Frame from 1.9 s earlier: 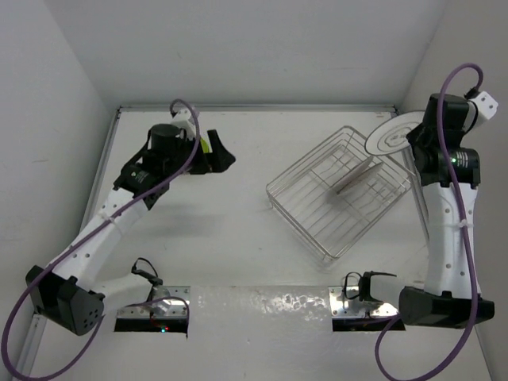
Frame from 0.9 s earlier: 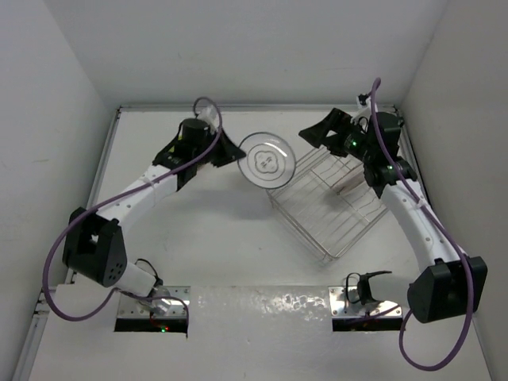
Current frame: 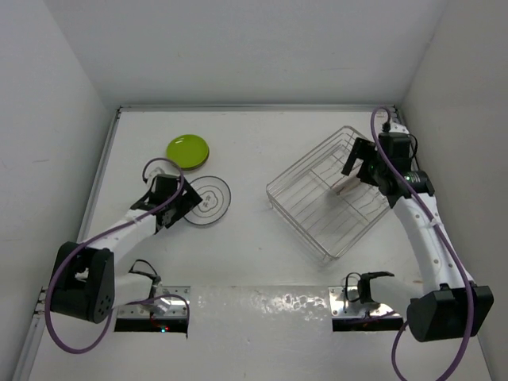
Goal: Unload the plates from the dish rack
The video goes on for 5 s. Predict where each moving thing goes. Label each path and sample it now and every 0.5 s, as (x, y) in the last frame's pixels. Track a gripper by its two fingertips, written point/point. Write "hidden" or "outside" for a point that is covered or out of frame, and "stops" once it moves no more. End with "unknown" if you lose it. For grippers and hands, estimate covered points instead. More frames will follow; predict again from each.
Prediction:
white plate with red characters: (359, 178) (359, 178) (359, 178) (357, 178) (365, 176) (389, 139) (319, 123) (278, 144) (234, 165) (204, 185) (209, 204)
robot's left gripper: (178, 216)/(200, 199) (168, 169)/(196, 158) (167, 185)/(197, 180) (168, 185)/(198, 180) (168, 185)/(198, 180) (175, 180)/(204, 175) (233, 138)/(253, 135) (258, 142)/(260, 141) (202, 174)/(203, 173) (186, 201)/(187, 200) (179, 209)/(201, 194)
robot's right gripper: (346, 166)/(375, 176) (370, 165)/(388, 175) (375, 163)/(386, 172) (374, 175)/(378, 178) (387, 170)/(388, 171) (414, 141)/(414, 141) (354, 115)/(355, 115) (310, 127)/(311, 127) (309, 140)/(329, 147) (316, 151)/(339, 158) (343, 164)/(372, 174)

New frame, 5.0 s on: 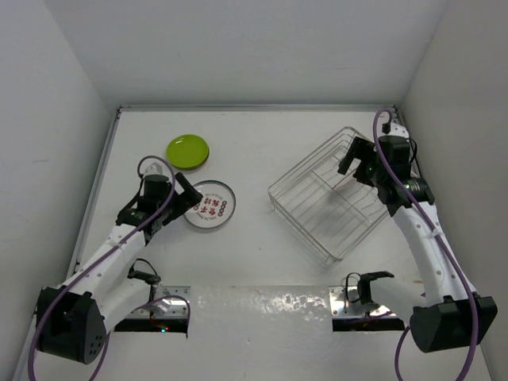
plate with orange sunburst: (354, 174) (354, 174) (355, 173) (365, 168) (318, 140) (279, 133) (238, 156) (213, 184) (209, 198) (208, 203) (208, 203)
robot's left gripper: (178, 210)/(200, 195) (172, 171)/(200, 163) (172, 184)/(201, 179) (172, 183)/(201, 179) (218, 158)/(237, 155) (252, 150)/(254, 150) (227, 164)/(228, 163) (193, 195)/(194, 195) (182, 217)/(201, 199) (142, 174)/(169, 156) (103, 175)/(138, 161)
robot's right gripper: (341, 163)/(370, 173) (357, 167)/(374, 176) (368, 169)/(370, 169) (381, 160)/(382, 160) (366, 128)/(366, 129) (301, 124)/(302, 124) (292, 136)/(301, 140) (292, 149)/(309, 154) (300, 154)/(321, 158) (331, 164)/(361, 167) (379, 193)/(418, 194)

